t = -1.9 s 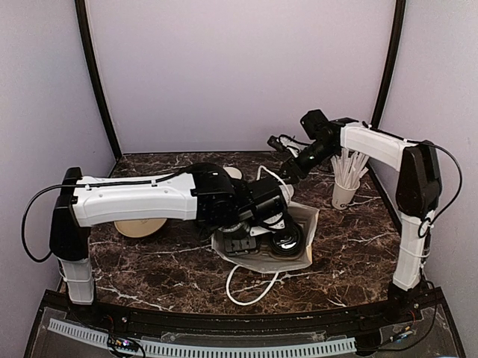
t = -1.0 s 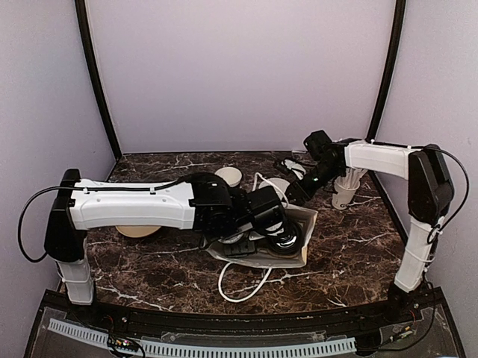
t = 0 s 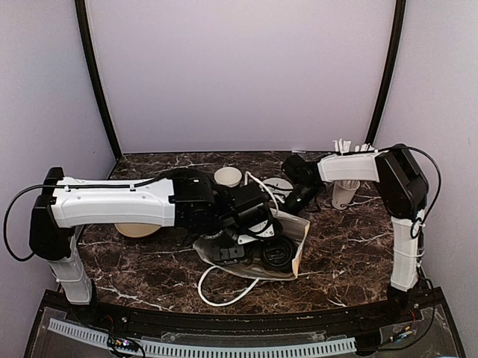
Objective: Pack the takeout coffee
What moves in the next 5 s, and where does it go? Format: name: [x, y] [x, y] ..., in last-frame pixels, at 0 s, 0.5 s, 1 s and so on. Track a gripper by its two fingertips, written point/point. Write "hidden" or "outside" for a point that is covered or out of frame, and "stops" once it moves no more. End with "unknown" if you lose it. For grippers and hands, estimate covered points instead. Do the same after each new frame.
brown paper bag: [252, 242] [261, 245] [264, 240] [260, 239] [264, 231] [257, 231] [255, 225] [254, 223] [251, 229] [236, 250] [238, 243]
coffee cup with black lid: [277, 251] [280, 255] [281, 249] [280, 250] [287, 243] [277, 242] hidden hidden hidden [268, 257] [269, 254]
coffee cup with black lid: hidden hidden hidden hidden [255, 237] hidden hidden hidden hidden [229, 248] [230, 245]
robot's left gripper: [234, 230]/[238, 257] [238, 236]/[243, 262] [245, 234]/[250, 259] [245, 223]/[254, 257] [246, 212]/[257, 247] [257, 186]/[271, 222] [252, 167]/[268, 202] [191, 88]/[227, 115] [173, 94]/[211, 117] [158, 85]/[198, 105] [158, 86]/[197, 107]
robot's right gripper: [266, 234]/[269, 228] [279, 215]/[284, 207] [300, 171]/[305, 161] [301, 173]/[306, 163] [300, 173]/[305, 163] [301, 163]/[307, 154] [301, 168]/[302, 157] [282, 169]/[282, 160] [264, 184]/[264, 184] [252, 239]/[251, 238] [259, 209]/[257, 205]

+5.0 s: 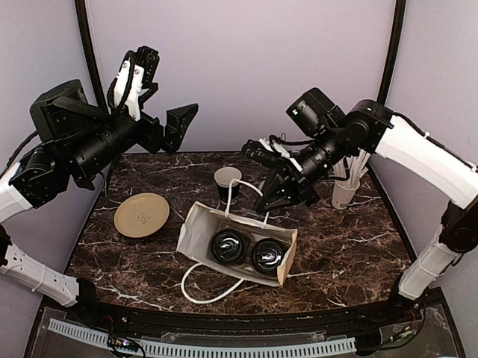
brown paper bag: [238, 244] [255, 222] stops
white wrapped straw: [354, 183] [354, 183] [354, 183] [354, 183] [354, 183] [355, 183] [352, 158] [347, 116] hidden hidden hidden
robot's left gripper: [157, 86]/[197, 107] [168, 94]/[206, 116] [178, 104]/[213, 121] [179, 112]/[212, 127] [176, 115]/[209, 130] [177, 117]/[210, 130] [178, 118]/[210, 133] [178, 114]/[211, 128] [168, 110]/[202, 122] [158, 108]/[192, 120] [160, 117]/[194, 130]
robot's right gripper: [257, 211]/[256, 210] [277, 181]/[275, 165] [343, 139]/[349, 135] [365, 156]/[373, 155] [364, 165]/[370, 165] [366, 167]/[367, 167] [383, 126]/[383, 126] [392, 89]/[392, 89] [356, 95]/[356, 95] [276, 146]/[276, 146] [305, 137]/[306, 128]

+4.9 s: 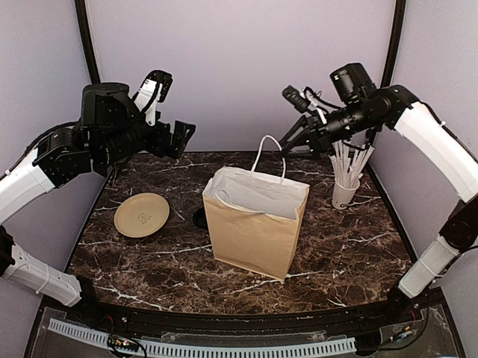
white wrapped straw: [350, 174] [350, 174] [350, 174] [350, 174] [350, 174] [364, 145] [350, 111] [312, 120] [258, 142] [246, 135] [252, 151]
robot's left gripper: [159, 115]/[193, 128] [161, 118]/[195, 132] [163, 123]/[196, 137] [163, 124]/[197, 139] [163, 124]/[197, 139] [168, 126]/[201, 142] [167, 122]/[200, 138] [167, 119]/[201, 133] [158, 116]/[192, 129] [152, 120]/[187, 133] [152, 121]/[186, 133]
robot's right gripper: [283, 153]/[283, 144] [355, 153]/[361, 150] [357, 155]/[365, 153] [355, 155]/[360, 154] [354, 157]/[355, 157] [377, 115]/[378, 115] [377, 79]/[377, 79] [348, 65]/[348, 65] [275, 100]/[275, 100] [256, 104]/[256, 104] [278, 106]/[278, 105]

